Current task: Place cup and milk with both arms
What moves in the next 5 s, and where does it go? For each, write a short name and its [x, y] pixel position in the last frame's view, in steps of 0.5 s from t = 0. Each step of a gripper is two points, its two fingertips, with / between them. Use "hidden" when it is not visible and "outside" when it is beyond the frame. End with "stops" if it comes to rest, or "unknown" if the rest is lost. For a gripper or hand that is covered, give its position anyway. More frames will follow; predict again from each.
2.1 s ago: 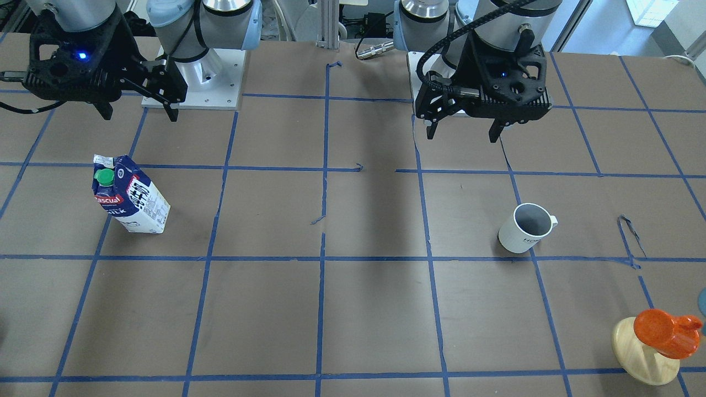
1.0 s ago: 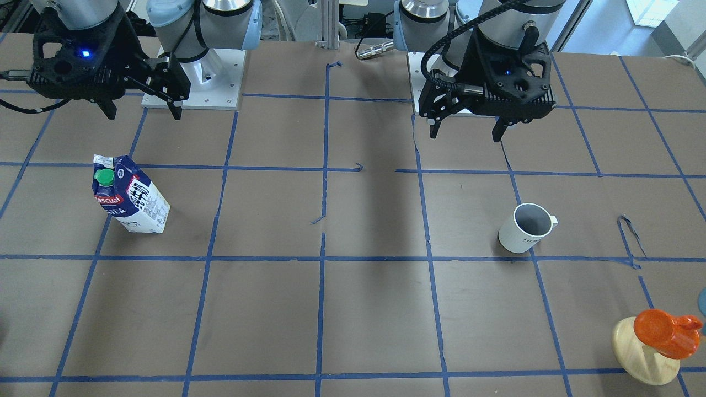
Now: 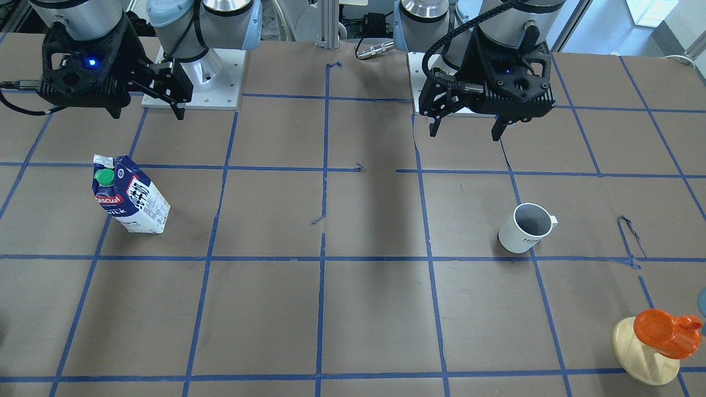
white mug: [526, 228] [526, 228] [526, 228] [526, 228] [526, 228] [526, 228] [526, 228] [525, 230] [523, 235] [471, 245] [398, 257]
robot's left gripper: [491, 138]/[434, 134] [489, 141]/[433, 135] [489, 145]/[433, 138] [497, 151]/[443, 147] [526, 181]/[479, 178] [536, 219]/[495, 215] [520, 223]/[497, 222] [511, 224]/[510, 224] [514, 228]/[513, 228] [461, 229]/[459, 229] [361, 233]/[359, 233]
robot's right gripper: [180, 117]/[122, 115] [166, 120]/[107, 117] [116, 129]/[59, 129] [114, 164]/[61, 167] [119, 180]/[70, 183] [124, 186]/[76, 189] [129, 184]/[88, 186] [125, 178]/[89, 178] [125, 178]/[90, 177] [122, 180]/[94, 180] [113, 182]/[94, 182]

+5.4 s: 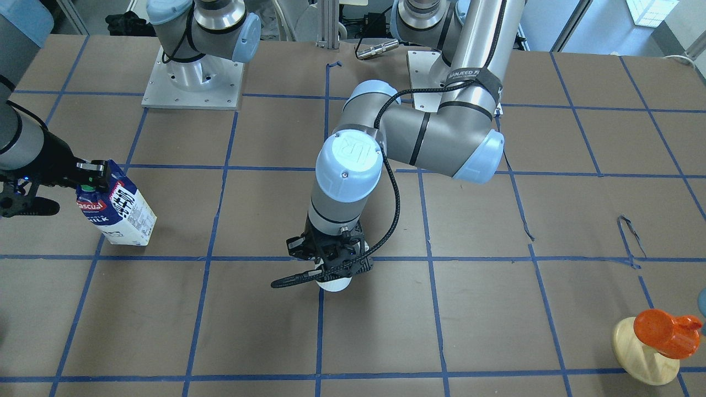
blue and white milk carton: [117, 205] [140, 214] [159, 222] [167, 226] [186, 239] [213, 261] [240, 282] [250, 283] [260, 283] [266, 283] [266, 283]
white mug: [335, 268] [325, 281] [317, 290] stops
robot's left gripper: [319, 259]/[317, 260] [298, 276]/[295, 276] [315, 281]/[300, 283] [337, 281]/[297, 288] [379, 236]/[325, 239] [456, 164]/[402, 161] [493, 139]/[441, 137] [497, 147]/[445, 143] stops
robot's right gripper: [107, 187]/[88, 186] [129, 195]/[109, 195] [155, 198]/[134, 198] [163, 199]/[142, 199] [176, 219]/[155, 220] [214, 253]/[192, 254] [239, 263]/[218, 264] [255, 269]/[234, 269] [263, 266]/[243, 266] [269, 265]/[249, 264] [279, 263]/[233, 263]

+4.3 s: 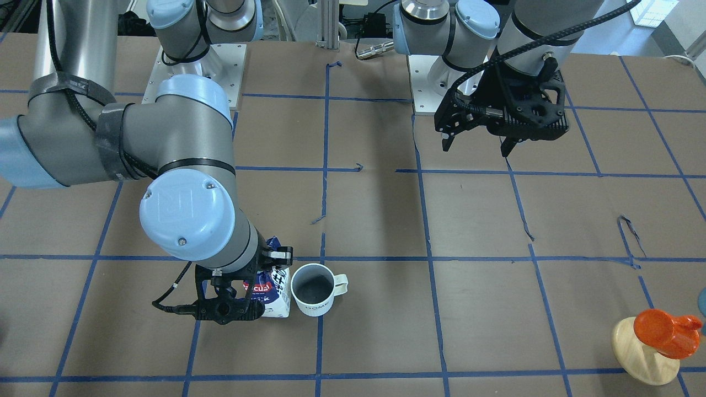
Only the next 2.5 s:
robot's right gripper: [268, 265]/[248, 264] [275, 265]/[243, 264] [275, 251]/[222, 251] [237, 194]/[179, 195] [203, 145]/[144, 146] [196, 137]/[137, 136]

